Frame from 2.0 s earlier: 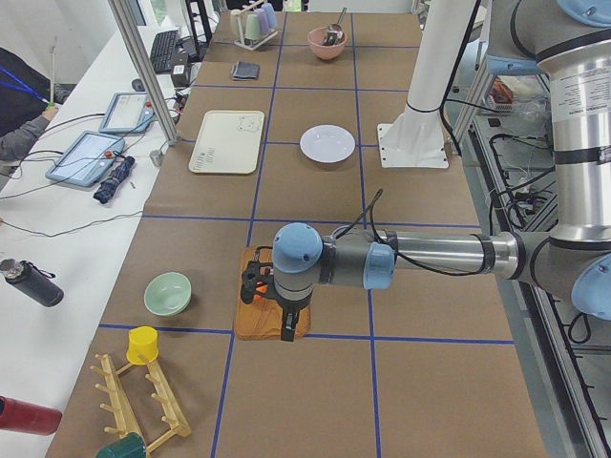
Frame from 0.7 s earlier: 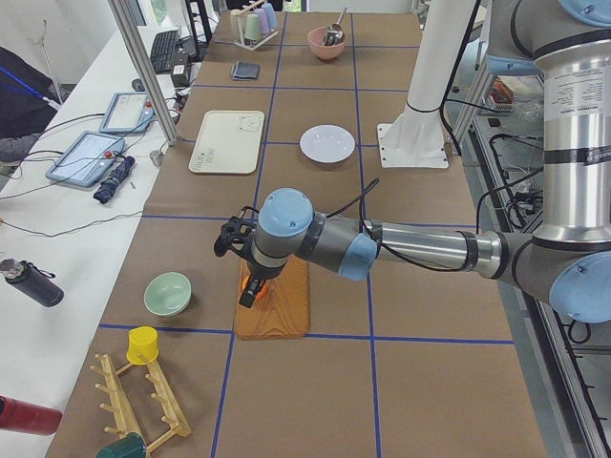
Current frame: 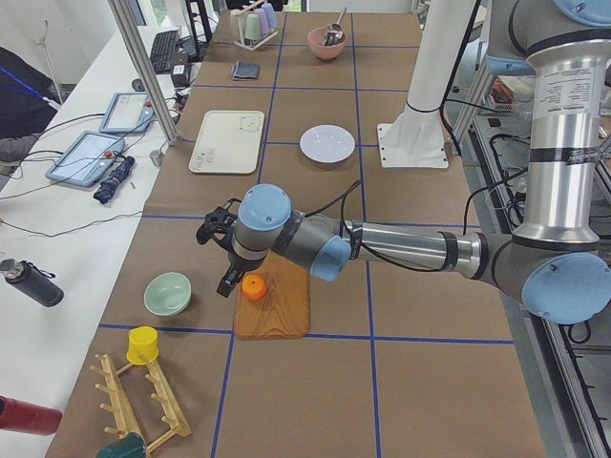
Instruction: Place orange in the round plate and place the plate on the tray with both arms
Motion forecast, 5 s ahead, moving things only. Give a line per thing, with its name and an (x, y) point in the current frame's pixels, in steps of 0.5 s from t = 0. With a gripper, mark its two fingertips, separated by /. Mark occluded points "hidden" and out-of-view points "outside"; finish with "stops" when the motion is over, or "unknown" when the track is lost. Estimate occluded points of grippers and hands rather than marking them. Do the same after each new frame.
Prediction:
orange: (254, 287) (254, 287) (254, 287) (254, 286) (254, 282) (255, 279) (263, 244) (278, 186) (292, 144) (306, 144) (319, 143)
robot's left gripper: (227, 291)/(248, 262) (242, 284)/(256, 256) (250, 291)/(261, 266) (242, 291)/(255, 268) (246, 298)/(258, 274) (248, 296)/(258, 277) (246, 259)/(255, 241) (262, 185)/(265, 169) (297, 150)/(295, 138) (324, 147)/(321, 137) (327, 152)/(324, 141)
robot's right gripper: (286, 8)/outside (287, 28)/(285, 22) (294, 46)/(294, 39) (296, 48)/(295, 42) (296, 50)/(295, 43) (296, 51)/(295, 44) (296, 51)/(296, 45) (293, 54)/(295, 48) (290, 59)/(295, 56) stops

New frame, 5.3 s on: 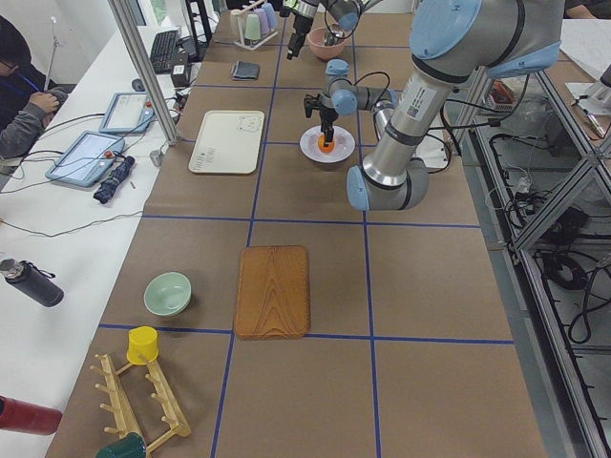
orange: (327, 143) (327, 143) (327, 143) (327, 143) (327, 143) (326, 143) (326, 144) (325, 144) (321, 143) (307, 139) (294, 135)
white round plate: (327, 144) (327, 144) (327, 144) (327, 144) (327, 144) (327, 144) (327, 144) (326, 145) (323, 143) (313, 136) (303, 130)
robot's left gripper: (326, 149)/(323, 135) (306, 147)/(307, 132) (259, 181)/(266, 165) (222, 248)/(238, 228) (214, 315)/(230, 284) (240, 358)/(252, 320) (247, 360)/(258, 322) (247, 360)/(258, 322) (248, 359)/(258, 321) (257, 358)/(266, 320) (271, 349)/(275, 311)
robot's right gripper: (291, 62)/(296, 60) (294, 66)/(300, 65) (305, 82)/(312, 84) (323, 98)/(330, 101) (337, 116)/(343, 119) (342, 126)/(346, 128) (341, 133)/(345, 134) (340, 135)/(341, 136) (336, 133)/(337, 134) (326, 124)/(326, 125) (313, 113)/(313, 113)

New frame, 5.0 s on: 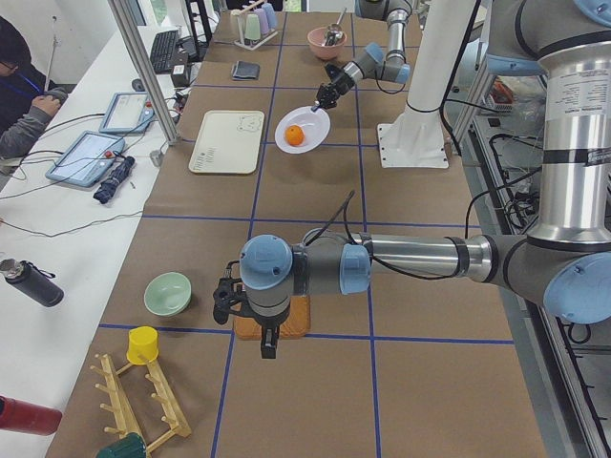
orange: (294, 135) (264, 135) (235, 134) (209, 134) (212, 134) stops
white round plate: (303, 130) (273, 130) (242, 130) (217, 130) (219, 133) (222, 135) stops
robot's right gripper: (313, 113)/(313, 113) (287, 109)/(288, 110) (247, 116)/(248, 116) (234, 118)/(235, 119) (242, 118)/(249, 123) (252, 114)/(262, 113) (260, 89)/(264, 79) (266, 45)/(264, 36) (285, 18)/(282, 10) (301, 11)/(298, 3) (306, 3)/outside

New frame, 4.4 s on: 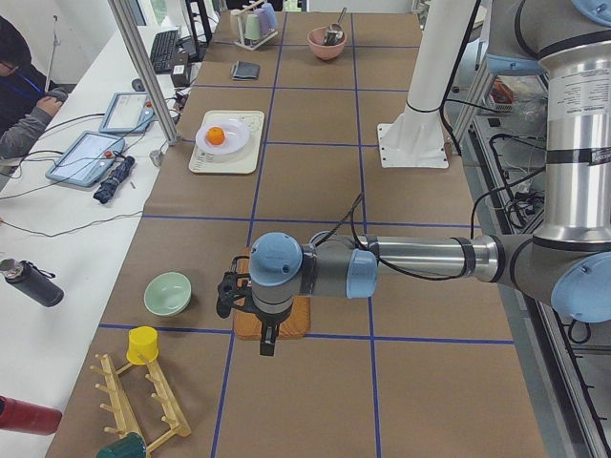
robot's right gripper: (300, 11)/(297, 4) (306, 4)/outside stops

